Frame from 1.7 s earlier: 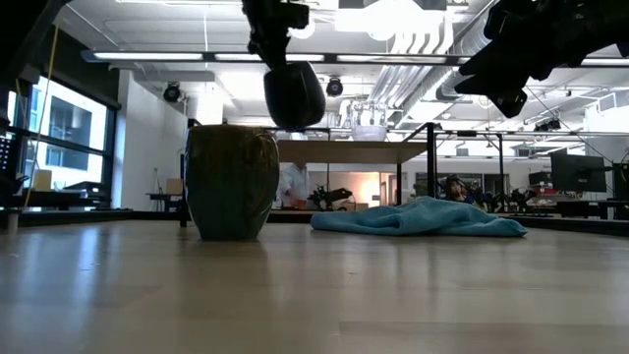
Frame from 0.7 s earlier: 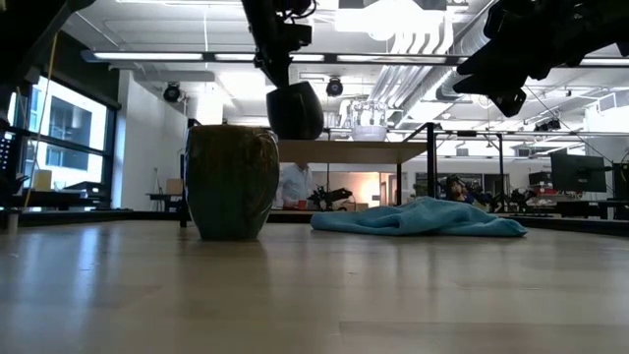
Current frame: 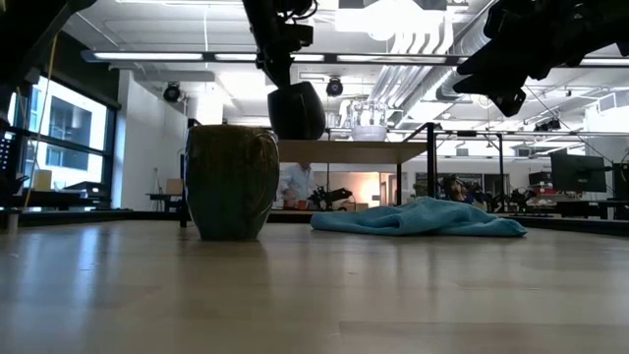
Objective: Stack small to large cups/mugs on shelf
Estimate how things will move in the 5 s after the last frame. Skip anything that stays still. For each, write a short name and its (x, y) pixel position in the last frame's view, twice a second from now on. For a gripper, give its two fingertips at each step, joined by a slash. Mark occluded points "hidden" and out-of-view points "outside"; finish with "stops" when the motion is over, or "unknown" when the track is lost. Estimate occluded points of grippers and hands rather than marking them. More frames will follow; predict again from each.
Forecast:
black rounded mug: (297, 111) (298, 112) (299, 112) (300, 112) (298, 112) (288, 110) (279, 106) (273, 110) (277, 112) stops
robot's left gripper: (289, 97)/(289, 97) (289, 97)/(289, 97) (289, 97)/(289, 97) (291, 96)/(291, 96) (290, 97)/(290, 97) (281, 97)/(281, 97) (269, 89)/(269, 89) (267, 97)/(267, 97) (271, 101)/(271, 101) stops
robot's right gripper: (457, 72)/(454, 87) (457, 72)/(454, 87) (457, 72)/(454, 87) (454, 70)/(451, 85) (425, 67)/(426, 80) (394, 59)/(395, 72) (394, 59)/(395, 72) (394, 59)/(395, 73) (395, 61)/(395, 74) (396, 64)/(396, 78) (397, 68)/(397, 81)

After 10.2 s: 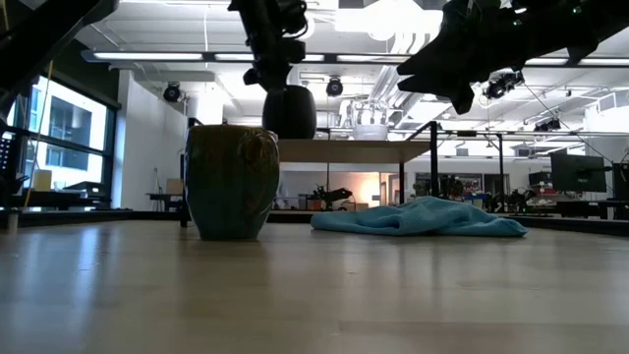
black rounded mug: (289, 113) (289, 113) (291, 113) (292, 113) (300, 104) (302, 104) (303, 108) (303, 108) (306, 112) stops
robot's left gripper: (284, 106)/(285, 106) (283, 107)/(284, 107) (283, 107)/(283, 107) (284, 106)/(284, 106) (285, 95)/(285, 95) (289, 95)/(289, 95) (290, 99)/(290, 99) (290, 99)/(290, 99) (293, 105)/(293, 105) (294, 107)/(294, 107) (295, 108)/(298, 106)

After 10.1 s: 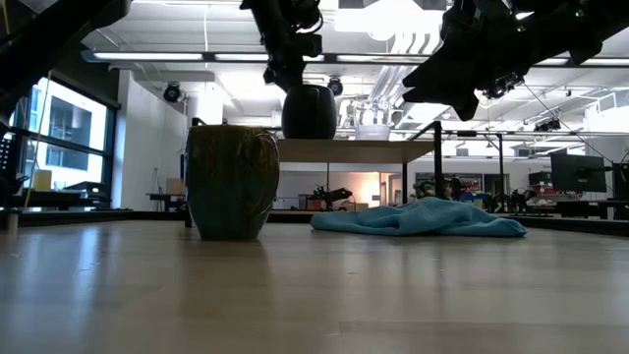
robot's left gripper: (300, 105)/(302, 104) (299, 105)/(302, 103) (297, 105)/(303, 102) (295, 106)/(299, 103) (294, 106)/(297, 104) (297, 105)/(301, 102) (300, 95)/(304, 92) (306, 85)/(311, 80) (301, 82)/(306, 75) (279, 41)/(284, 30) (263, 4)/outside
robot's right gripper: (404, 83)/(404, 96) (404, 83)/(404, 96) (404, 83)/(404, 96) (404, 83)/(404, 96) (404, 83)/(404, 95) (404, 83)/(404, 96) (405, 83)/(404, 96) (404, 82)/(404, 95) (404, 82)/(404, 95) (406, 77)/(405, 92) (404, 40)/(400, 60)

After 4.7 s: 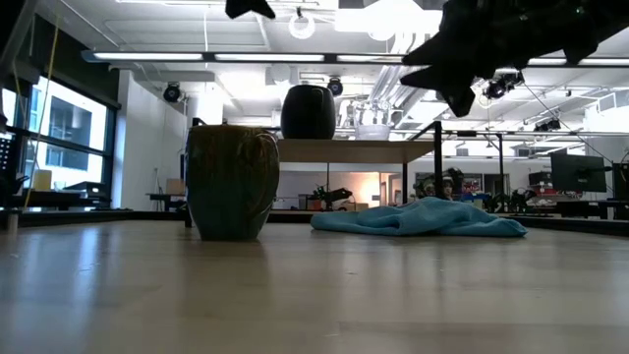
robot's left gripper: (275, 19)/(279, 3) outside outside outside outside outside outside outside outside outside outside
robot's right gripper: (404, 62)/(402, 79) (406, 27)/(401, 48) outside/(403, 6) outside outside outside outside outside outside outside outside

